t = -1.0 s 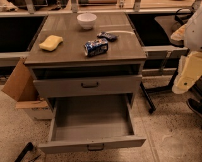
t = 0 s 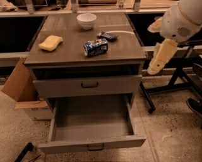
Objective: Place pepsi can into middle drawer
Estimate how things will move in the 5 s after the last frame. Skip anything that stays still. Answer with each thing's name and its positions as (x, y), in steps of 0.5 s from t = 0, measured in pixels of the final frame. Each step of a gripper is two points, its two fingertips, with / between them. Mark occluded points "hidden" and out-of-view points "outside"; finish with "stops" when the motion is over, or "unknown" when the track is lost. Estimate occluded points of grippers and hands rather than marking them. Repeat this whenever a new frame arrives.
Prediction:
blue Pepsi can: (96, 47) (96, 47) (96, 47) (96, 47) (96, 47) (96, 47) (96, 47) (95, 48) (94, 50) (95, 51) (95, 57)
robot gripper with yellow fingers: (151, 72)/(149, 29) (137, 65)/(134, 27) (135, 65)/(132, 27) (128, 62)/(122, 26) (121, 59)/(113, 26) (114, 58)/(108, 27) (108, 58)/(103, 29) (103, 58)/(100, 35) (99, 55)/(98, 43) (101, 56)/(99, 44) (102, 62)/(100, 50)

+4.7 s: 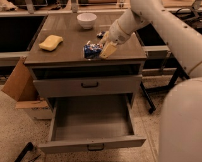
blue Pepsi can: (95, 51) (95, 60) (96, 68) (96, 79) (96, 94) (95, 104) (94, 108) (95, 109) (95, 112) (96, 113) (97, 114)
robot gripper with yellow fingers: (101, 56)/(99, 44) (102, 65)/(100, 52) (103, 74)/(101, 61) (104, 86)/(102, 73) (102, 101)/(101, 88) (100, 111)/(100, 98) (99, 114)/(99, 102) (99, 115)/(100, 104) (98, 119)/(102, 109) (98, 120)/(103, 110) (98, 121)/(103, 112)

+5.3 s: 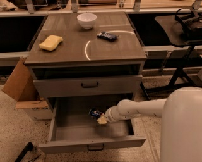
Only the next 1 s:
blue Pepsi can: (97, 115) (98, 117) (98, 119)
robot gripper with yellow fingers: (98, 121)/(103, 112) (97, 123)/(105, 112) (97, 128)/(110, 109)

